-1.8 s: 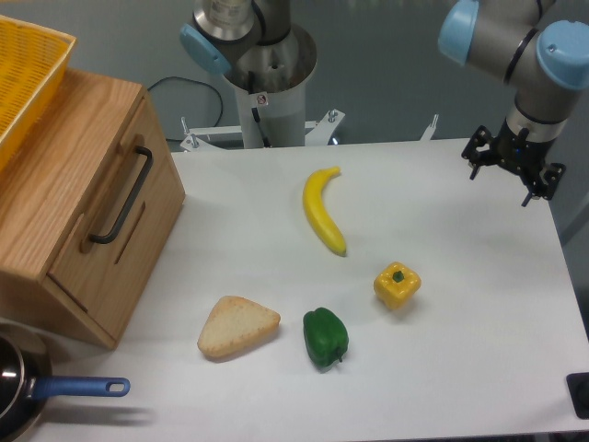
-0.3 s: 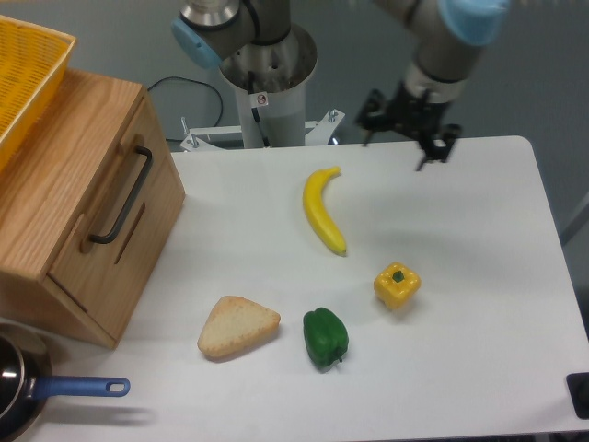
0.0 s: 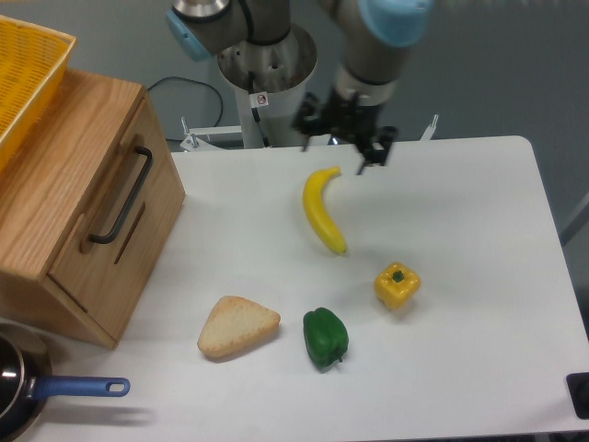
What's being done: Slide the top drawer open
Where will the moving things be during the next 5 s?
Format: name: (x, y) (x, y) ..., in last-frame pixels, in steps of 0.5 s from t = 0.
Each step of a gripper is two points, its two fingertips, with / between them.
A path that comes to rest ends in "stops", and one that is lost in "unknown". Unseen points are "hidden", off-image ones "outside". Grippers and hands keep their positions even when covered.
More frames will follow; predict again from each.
gripper: (352, 169)/(301, 148) (276, 179)/(224, 159) (231, 183)/(178, 162) (206, 188)/(152, 167) (197, 204)/(140, 183) (182, 205)/(125, 183) (171, 207)/(115, 185) (173, 207)/(116, 186) (176, 208)/(119, 187) (178, 210)/(121, 189) (181, 216)/(126, 196)

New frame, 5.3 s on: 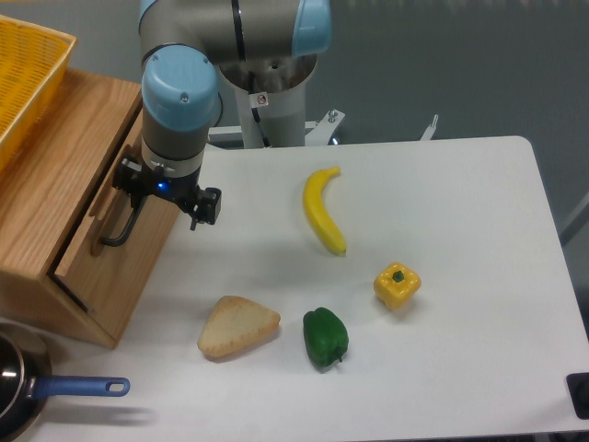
wooden drawer with black handle: (54, 194) (70, 198) (86, 203) (108, 209) (133, 216) (149, 220) (161, 224) (170, 226) (180, 229) stops
gripper: (193, 226)/(138, 205) (206, 227)/(152, 206) (222, 230)/(169, 210) (257, 229)/(203, 212) (287, 227)/(234, 211) (307, 226)/(253, 210) (323, 225)/(268, 209) (332, 226)/(277, 211) (345, 224)/(291, 208) (348, 222)/(293, 206) (351, 218)/(295, 203)

